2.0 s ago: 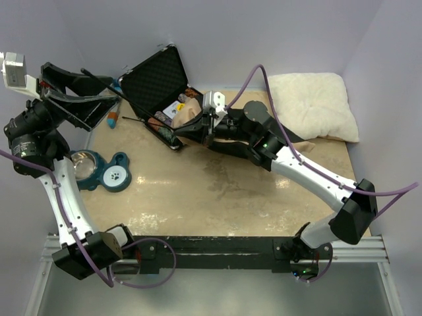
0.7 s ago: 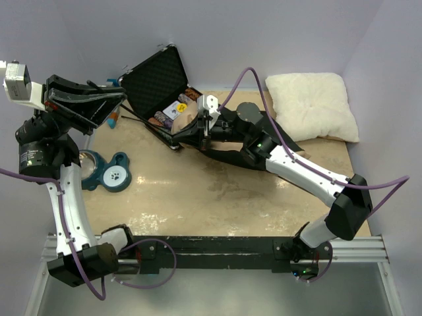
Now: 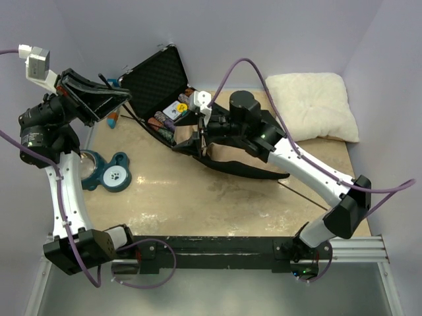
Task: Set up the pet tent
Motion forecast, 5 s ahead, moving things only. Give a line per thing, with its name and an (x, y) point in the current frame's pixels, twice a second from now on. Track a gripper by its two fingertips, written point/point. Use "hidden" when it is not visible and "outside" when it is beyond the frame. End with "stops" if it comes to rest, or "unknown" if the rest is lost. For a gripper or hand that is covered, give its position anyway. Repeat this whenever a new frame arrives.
tan and black fabric pet tent: (232, 142) (234, 144) (234, 144) (233, 144) (229, 147) (226, 145) (226, 140) (226, 142) (224, 139) stops
thin black tent pole: (194, 145) (197, 147) (197, 148) (196, 149) (201, 155) (207, 158) (214, 157) (213, 159) (214, 155) stops
thin black tent pole: (226, 158) (226, 159) (225, 160) (223, 161) (219, 163) (214, 161) (210, 157) (208, 150) (210, 147) stops
robot's left gripper: (129, 91)/(129, 92) (131, 97)/(132, 98) (131, 97)/(132, 98) (132, 96)/(132, 98) (140, 102)/(140, 103) (165, 136)/(165, 137) (178, 130)/(178, 131) (178, 144)/(178, 145) (180, 142)/(180, 143) stops
robot's right gripper: (172, 148)/(174, 125) (213, 152)/(212, 129) (210, 157)/(205, 138) (212, 164)/(206, 146) (196, 156)/(196, 155) (187, 150)/(187, 149) (188, 153)/(188, 153) (198, 165)/(194, 149) (221, 171)/(215, 147) (233, 165)/(228, 141) (218, 166)/(215, 156)

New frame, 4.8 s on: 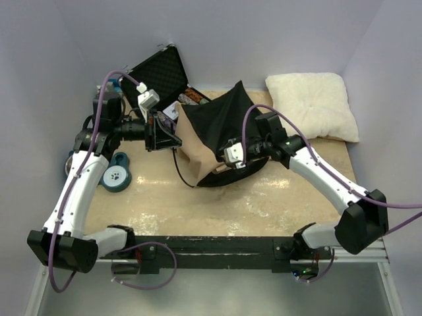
tan and black fabric pet tent: (223, 138) (222, 137) (232, 128) (241, 128) (237, 131) (233, 133) (230, 135) (231, 133) (231, 128) (230, 125) (230, 122)
thin black tent pole: (214, 153) (214, 153) (223, 145) (231, 145) (230, 145) (230, 145) (228, 147) (227, 147) (227, 143) (227, 140) (228, 138)
thin black tent pole: (212, 146) (214, 145) (221, 140) (222, 139) (216, 141) (210, 144) (207, 147) (207, 146) (206, 139) (205, 136) (205, 134)
robot's left gripper: (182, 141)/(182, 142) (182, 141)/(182, 142) (187, 156)/(187, 157) (189, 159)/(189, 160) (196, 151)/(196, 152) (198, 134)/(198, 135) (204, 137)/(204, 138) (204, 158)/(204, 159) (199, 175)/(199, 176) stops
robot's right gripper: (223, 165)/(219, 151) (214, 164)/(212, 158) (209, 156)/(209, 156) (211, 162)/(211, 162) (198, 149)/(198, 149) (189, 146)/(189, 146) (184, 147)/(184, 147) (187, 155)/(187, 155) (192, 159)/(192, 159) (195, 156)/(195, 156) (196, 154)/(196, 154)

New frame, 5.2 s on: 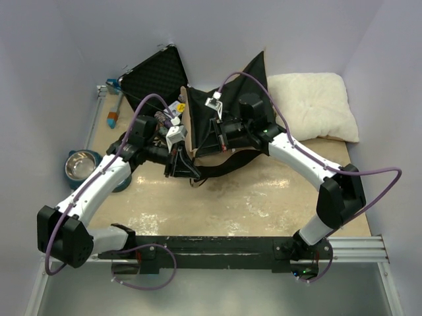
robot's right gripper: (195, 153)/(195, 153) (196, 151)/(196, 151) (199, 147)/(199, 147) (199, 146)/(199, 146) (197, 147)/(197, 147) (197, 150)/(197, 150) (200, 153)/(200, 153) (197, 155)/(197, 155) (198, 157)/(198, 157) (197, 160)/(197, 160) (196, 163)/(196, 163)

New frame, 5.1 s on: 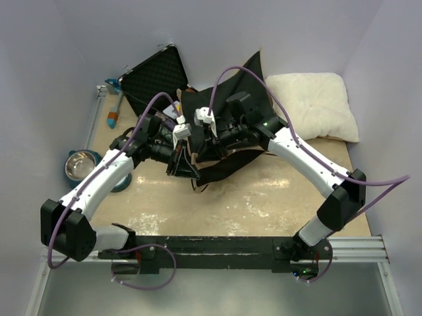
tan and black fabric pet tent: (228, 122) (231, 127) (226, 124) (226, 111) (229, 103) (229, 105) (229, 105) (229, 105) (229, 105) (239, 97) (249, 95)
thin black tent pole: (228, 138) (228, 139) (225, 137) (233, 124) (242, 113) (243, 113) (243, 113) (243, 113) (243, 113) (246, 112) (253, 114)
thin black tent pole: (204, 133) (207, 141) (206, 141) (212, 135) (220, 129) (223, 130) (223, 130) (223, 130) (220, 130) (210, 125) (221, 125)
robot's left gripper: (200, 176)/(200, 177) (204, 144)/(204, 145) (212, 150)/(212, 151) (232, 153)/(233, 154) (249, 128)/(258, 148) (154, 109)/(168, 128) (121, 128)/(135, 131) (119, 134)/(134, 137) (113, 133)/(127, 134) (97, 122)/(110, 121) (112, 113)/(119, 117)
robot's right gripper: (196, 162)/(196, 159) (213, 125)/(220, 99) (230, 137)/(242, 112) (233, 121)/(251, 98) (257, 89)/(285, 69) (212, 103)/(229, 74) (167, 148)/(169, 123) (178, 128)/(176, 104) (181, 132)/(179, 123) (185, 101)/(185, 101) (201, 71)/(201, 70)

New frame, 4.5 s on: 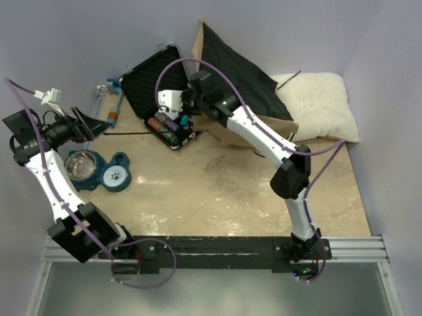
tan and black fabric pet tent: (239, 97) (248, 95) (256, 94) (258, 96) (256, 98) (253, 102) (248, 107) (242, 115) (239, 123) (238, 126) (244, 127)
thin black tent pole: (245, 112) (253, 114) (259, 116) (261, 117) (256, 118) (249, 119) (246, 123) (241, 130) (239, 137) (238, 139) (242, 139)
thin black tent pole: (210, 125) (221, 125) (230, 126) (234, 129) (238, 135) (245, 143) (242, 147) (237, 153) (235, 159) (233, 161) (238, 163)
robot's left gripper: (98, 124)/(111, 123) (107, 114)/(116, 118) (136, 96)/(140, 108) (138, 90)/(141, 103) (138, 93)/(138, 93) (142, 97)/(142, 97) (143, 101)/(143, 102) (146, 111)/(146, 112) (150, 125)/(150, 126) stops
robot's right gripper: (184, 103)/(184, 103) (201, 71)/(201, 71) (200, 81)/(200, 81) (202, 82)/(202, 82) (201, 87)/(202, 85) (208, 102)/(213, 87) (206, 111)/(209, 90) (204, 127)/(204, 102) (205, 135)/(203, 111) (209, 139)/(207, 124) (201, 127)/(201, 127)

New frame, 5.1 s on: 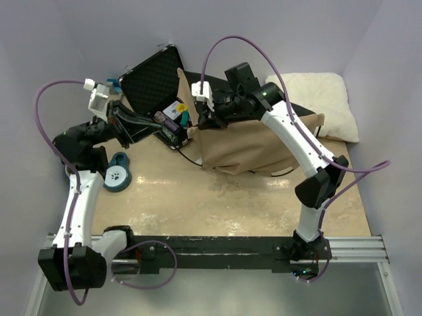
tan and black fabric pet tent: (247, 128) (251, 141) (254, 143) (256, 144) stops
thin black tent pole: (244, 140) (249, 153) (252, 156) (255, 159) stops
thin black tent pole: (240, 165) (252, 175) (255, 177) (258, 180) stops
robot's left gripper: (162, 124)/(162, 124) (189, 140)/(189, 140) (196, 154)/(196, 155) (197, 152)/(197, 152) (199, 149)/(199, 149) (199, 149)/(199, 149) (200, 151)/(200, 151) stops
robot's right gripper: (199, 128)/(199, 128) (197, 119)/(197, 119) (199, 115)/(199, 115) (201, 122)/(201, 122) (203, 127)/(203, 127) (203, 130)/(203, 130) (203, 129)/(203, 129) (202, 129)/(202, 129) (203, 130)/(203, 130) stops

